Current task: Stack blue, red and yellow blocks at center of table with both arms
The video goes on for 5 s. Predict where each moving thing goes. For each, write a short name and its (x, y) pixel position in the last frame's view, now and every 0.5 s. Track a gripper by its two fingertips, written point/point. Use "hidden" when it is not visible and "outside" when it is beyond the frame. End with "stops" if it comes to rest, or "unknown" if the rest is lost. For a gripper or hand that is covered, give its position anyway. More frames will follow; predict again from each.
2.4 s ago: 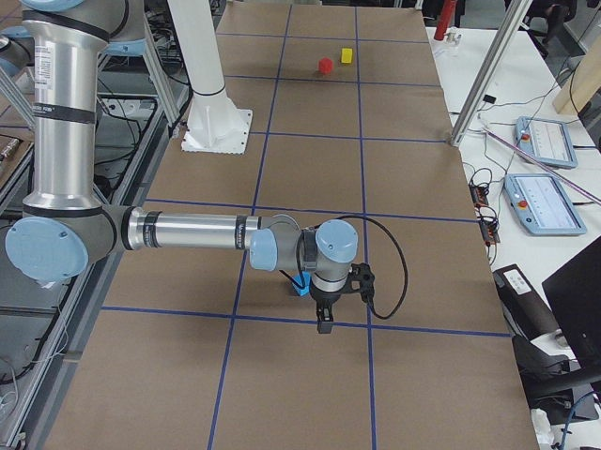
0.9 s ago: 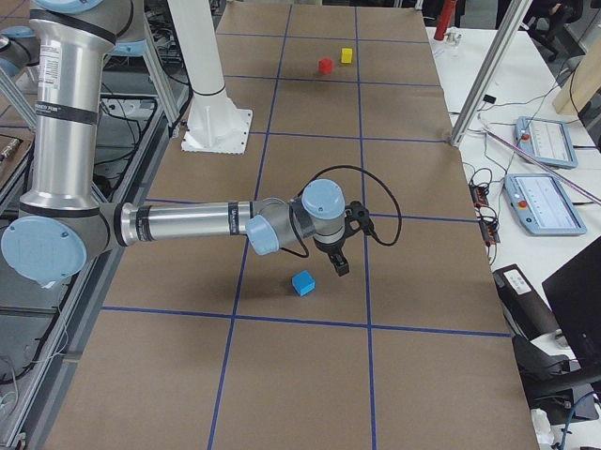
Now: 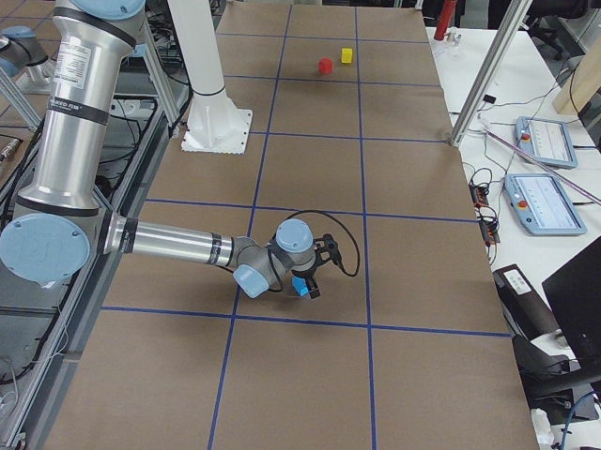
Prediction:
blue block: (302, 283) (304, 279) (310, 269) (350, 215) (361, 147) (355, 142) (348, 137) (341, 133) stops
robot's left gripper: outside outside outside outside outside outside outside outside outside (353, 12)/(345, 19) (344, 50)/(334, 57)
robot's right gripper: (304, 267)/(314, 292) (299, 271)/(309, 293) (308, 263)/(314, 276) (349, 209)/(353, 221) (361, 144)/(362, 154) (350, 127)/(350, 135) (342, 129)/(342, 137) (348, 122)/(348, 136) (393, 118)/(394, 135) (414, 178)/(425, 201) (383, 247)/(399, 276)

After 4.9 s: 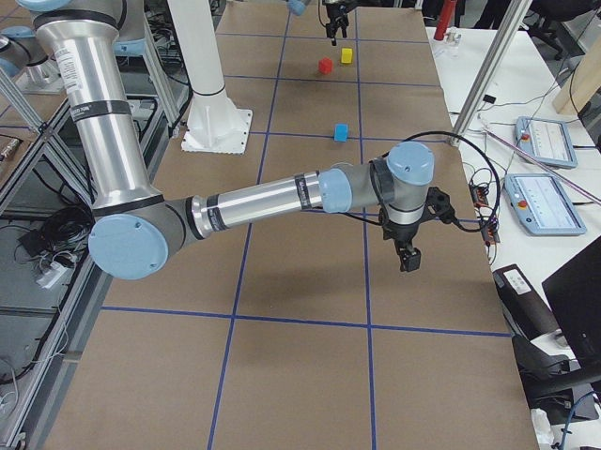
red block: (325, 66) (325, 66) (325, 66) (325, 66) (327, 64) (335, 59) (339, 83) (344, 108) (343, 114) (342, 119) (342, 123)
robot's left gripper: (345, 47)/(335, 54) (342, 62)/(331, 68) (338, 63)/(326, 69) (334, 68)/(322, 73) (330, 70)/(323, 73) (338, 64)/(333, 67) (349, 76)/(347, 80) (347, 110)/(347, 116) (345, 118)/(344, 126) (345, 122)/(344, 130) (345, 124)/(345, 131)
robot's right gripper: (385, 244)/(402, 273) (380, 253)/(396, 283) (380, 253)/(396, 283) (379, 254)/(395, 284) (377, 256)/(393, 287) (373, 266)/(387, 297) (366, 277)/(377, 309) stops

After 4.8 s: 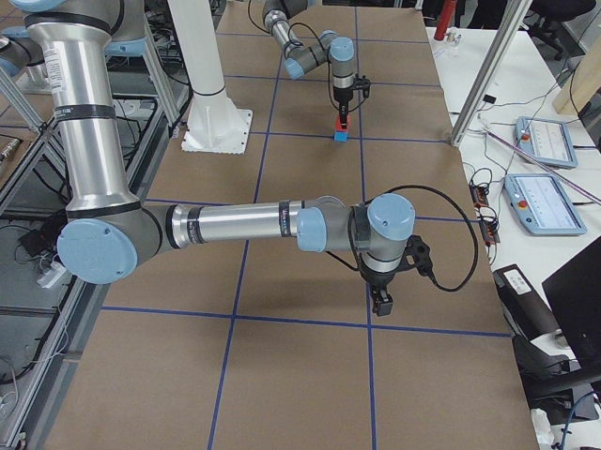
robot's left gripper: (345, 124)/(345, 131) (346, 123)/(346, 130) (348, 122)/(347, 130) (348, 123)/(347, 130) (350, 117)/(348, 129) (363, 86)/(358, 97) (368, 48)/(359, 56) (358, 41)/(356, 50) (354, 45)/(353, 54) (350, 51)/(348, 61) (348, 55)/(346, 65)

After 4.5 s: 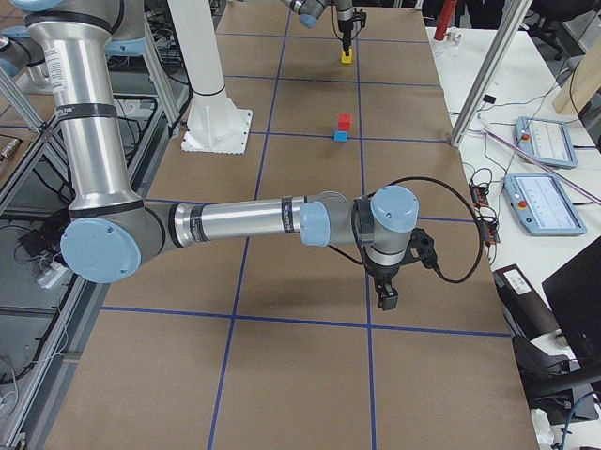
yellow block: (347, 55) (348, 54) (350, 53) (349, 64) (347, 83) (346, 102) (346, 106) (346, 109) stops
robot's left gripper: (350, 52)/(348, 61) (348, 56)/(346, 65) (349, 59)/(347, 65) (357, 54)/(356, 60) (348, 83)/(348, 90) (345, 104)/(345, 111) (346, 110)/(346, 118) (346, 111)/(346, 119) (346, 111)/(346, 119) (346, 108)/(346, 120) (354, 85)/(352, 97)

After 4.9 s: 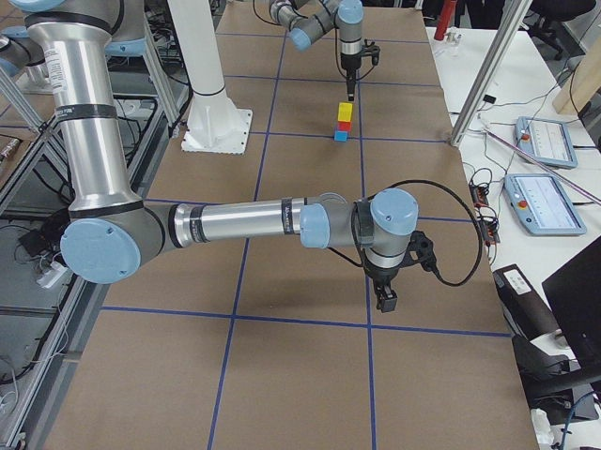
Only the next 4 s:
robot's left gripper: (352, 91)/(351, 103) (364, 31)/(358, 41) outside outside outside outside outside outside outside
robot's right gripper: (370, 274)/(381, 306) (369, 274)/(381, 307) (369, 275)/(380, 307) (364, 279)/(374, 312) (361, 282)/(370, 315) (356, 285)/(366, 318) (343, 295)/(354, 328) (337, 300)/(348, 333) (338, 297)/(346, 330)

